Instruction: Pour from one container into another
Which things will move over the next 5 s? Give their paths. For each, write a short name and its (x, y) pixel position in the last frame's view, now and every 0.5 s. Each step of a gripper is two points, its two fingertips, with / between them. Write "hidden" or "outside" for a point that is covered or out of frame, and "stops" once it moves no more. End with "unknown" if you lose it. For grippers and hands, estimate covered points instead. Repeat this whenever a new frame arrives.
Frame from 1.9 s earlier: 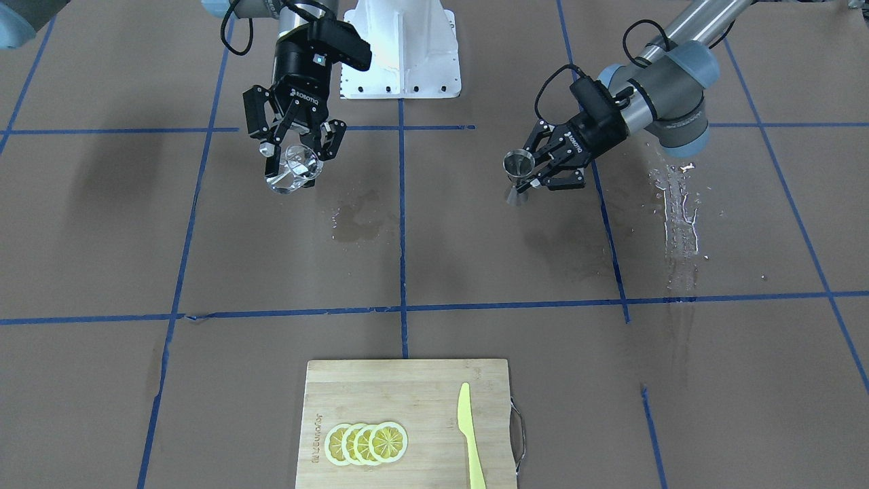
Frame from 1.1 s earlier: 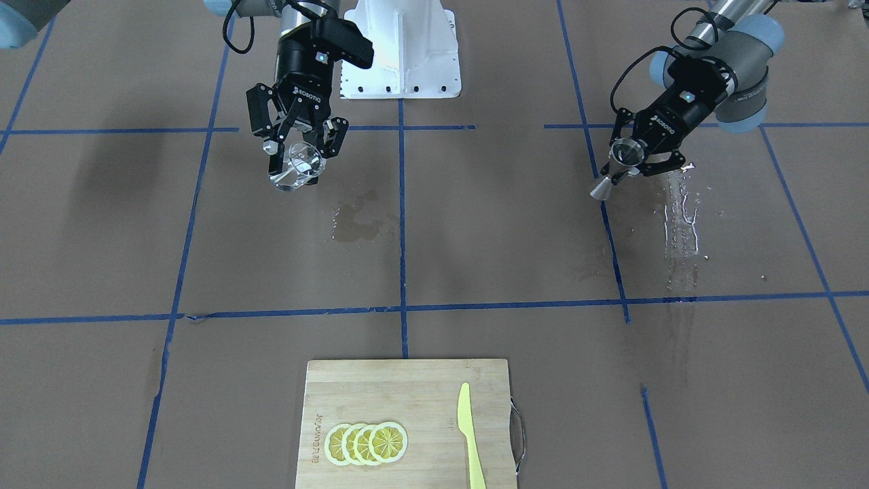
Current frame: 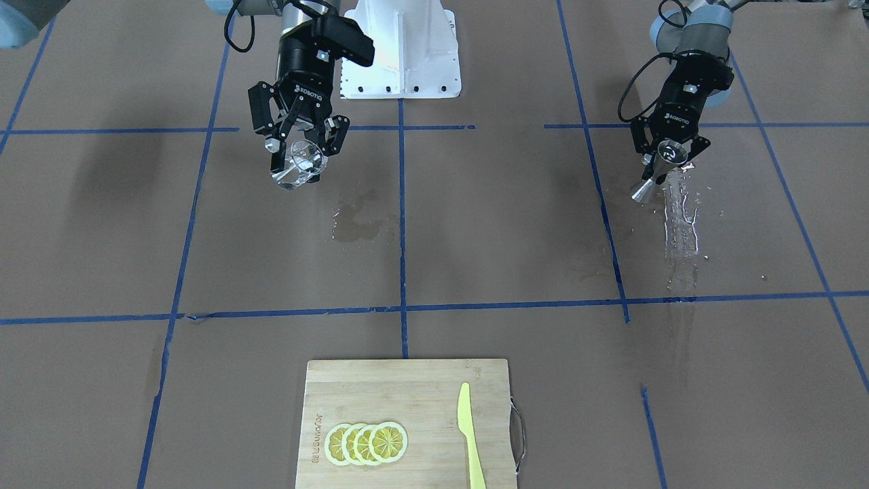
steel jigger: (661, 171) (664, 175) (659, 179) (649, 183) (642, 185) (637, 186) stops
robot's left gripper: (658, 183)/(646, 179) (668, 190)/(656, 186) (658, 191)/(648, 188) (646, 194)/(636, 190) (640, 199)/(630, 196) (636, 200)/(626, 197) stops

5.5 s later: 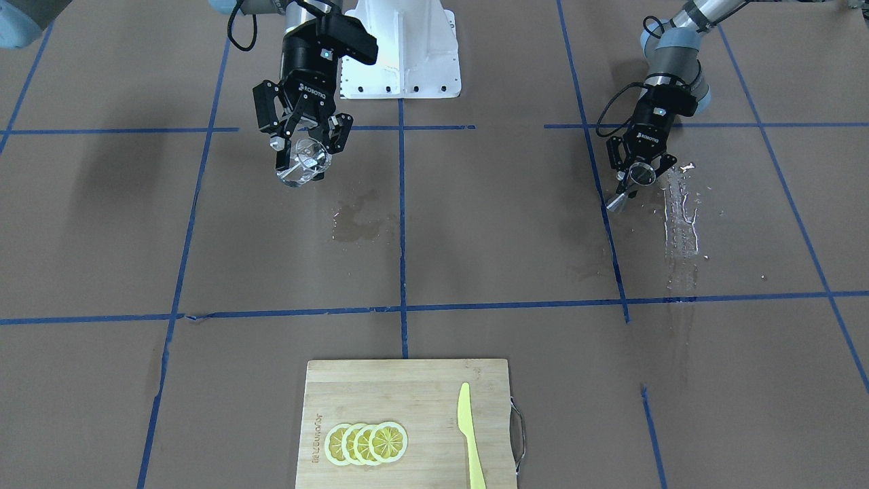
robot's left gripper: (630, 198)/(620, 195) (630, 198)/(620, 195) (630, 199)/(620, 195) (631, 199)/(619, 195) (633, 199)/(617, 193) (636, 199)/(613, 191) (657, 195)/(613, 180) (665, 186)/(620, 171) (667, 176)/(620, 159) (683, 178)/(634, 156) (751, 208)/(696, 183)

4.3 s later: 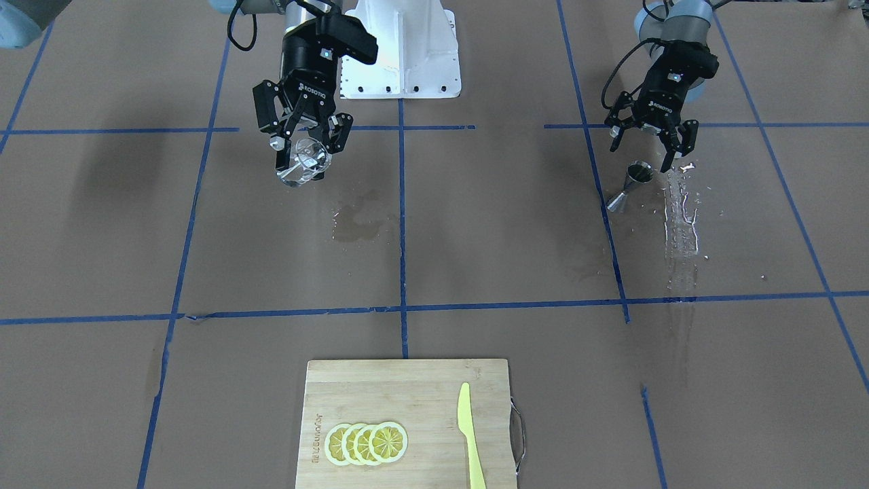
clear glass cup: (301, 160) (302, 160) (302, 160) (303, 160) (303, 160) (304, 159) (305, 159) (299, 161) (288, 164) (261, 175) (213, 196)
robot's left gripper: (665, 172)/(617, 152) (715, 192)/(664, 167) (805, 225)/(746, 203) outside/(851, 214) outside outside outside outside outside stops
robot's right gripper: (318, 184)/(288, 177) (319, 184)/(289, 176) (319, 184)/(289, 176) (319, 184)/(288, 176) (319, 184)/(289, 176) (320, 183)/(290, 175) (321, 183)/(291, 175) (322, 182)/(292, 175) (316, 183)/(284, 177) (273, 191)/(238, 187) (217, 208)/(182, 206)

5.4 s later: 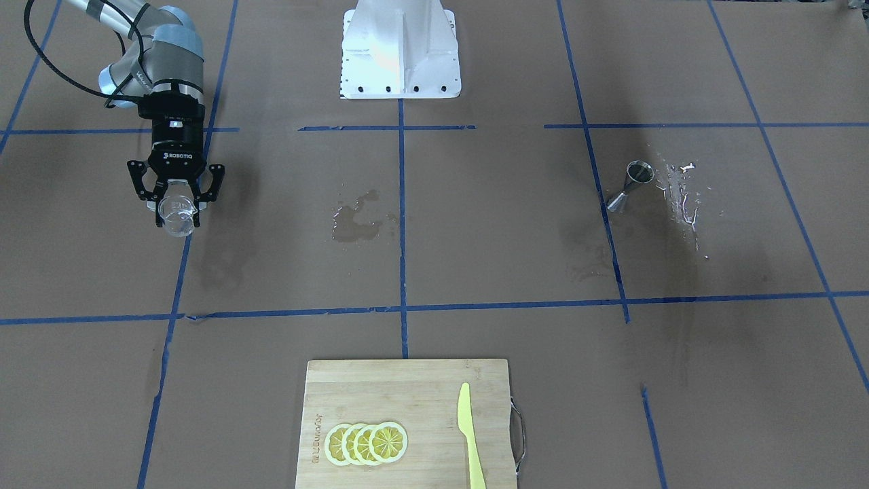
robot's right gripper: (197, 229)/(164, 229) (191, 235)/(161, 237) (181, 234)/(153, 236) (179, 230)/(152, 232) (181, 220)/(154, 222) (180, 219)/(154, 220) (184, 217)/(158, 219) (190, 217)/(161, 219) (203, 211)/(154, 214) (196, 209)/(146, 211) (200, 196)/(147, 199)

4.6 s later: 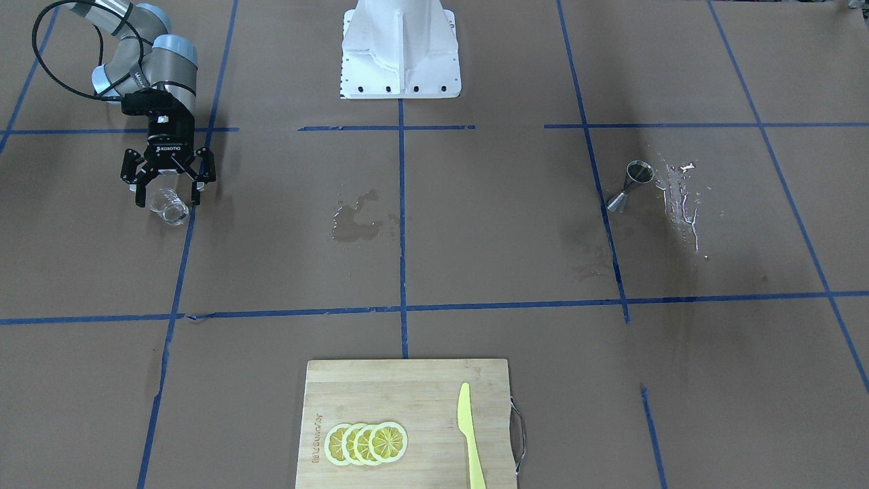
robot's right gripper: (195, 208)/(144, 210) (200, 197)/(146, 199) (170, 235)/(111, 238) (74, 289)/(7, 293) outside outside outside outside outside outside outside

